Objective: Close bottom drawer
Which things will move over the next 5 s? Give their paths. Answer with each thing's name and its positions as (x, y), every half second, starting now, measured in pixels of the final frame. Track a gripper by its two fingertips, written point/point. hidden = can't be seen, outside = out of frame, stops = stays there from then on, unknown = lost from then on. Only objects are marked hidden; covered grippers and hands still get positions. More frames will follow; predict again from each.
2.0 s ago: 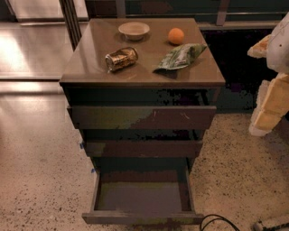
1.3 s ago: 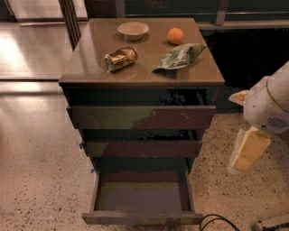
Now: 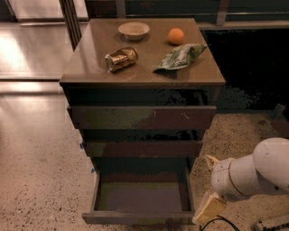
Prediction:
robot gripper: (206, 156)/(196, 222) (196, 166)/(185, 226) (186, 176)/(173, 229) (181, 186)/(169, 229) (179, 191)/(169, 229) (180, 193)/(172, 229) (180, 195)/(172, 229) (179, 198)/(172, 229) (178, 200)/(171, 229) (178, 201)/(169, 229) (176, 206)/(168, 229)

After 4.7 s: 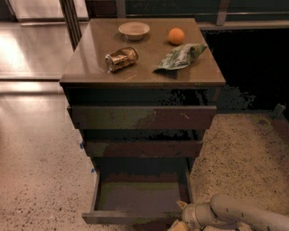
dark gray drawer: (143, 192) (143, 192) (143, 192) (143, 191) (143, 189) (143, 185) (143, 178) stops
robot gripper: (177, 202)/(168, 229) (176, 208)/(168, 229) (174, 215)/(168, 229) (172, 219)/(168, 229) (170, 217)/(167, 229) (169, 213)/(165, 229) (170, 204)/(162, 229) (169, 209)/(164, 229) (170, 209)/(164, 229) (170, 204)/(162, 229) (168, 197)/(154, 229)

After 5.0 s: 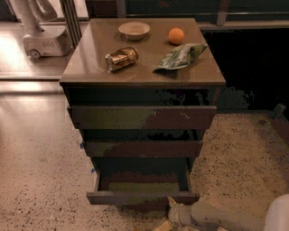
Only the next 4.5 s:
dark gray drawer: (143, 177) (143, 166) (143, 166) (143, 164) (143, 163) (143, 162) (143, 162) (143, 160) stops
robot gripper: (168, 197)/(154, 229) (173, 185)/(161, 218) (175, 183)/(163, 214) (174, 178)/(163, 209) (173, 174)/(163, 205) (172, 171)/(162, 203) (171, 173)/(160, 204) (170, 175)/(160, 205) (170, 176)/(160, 206) (172, 174)/(162, 202)

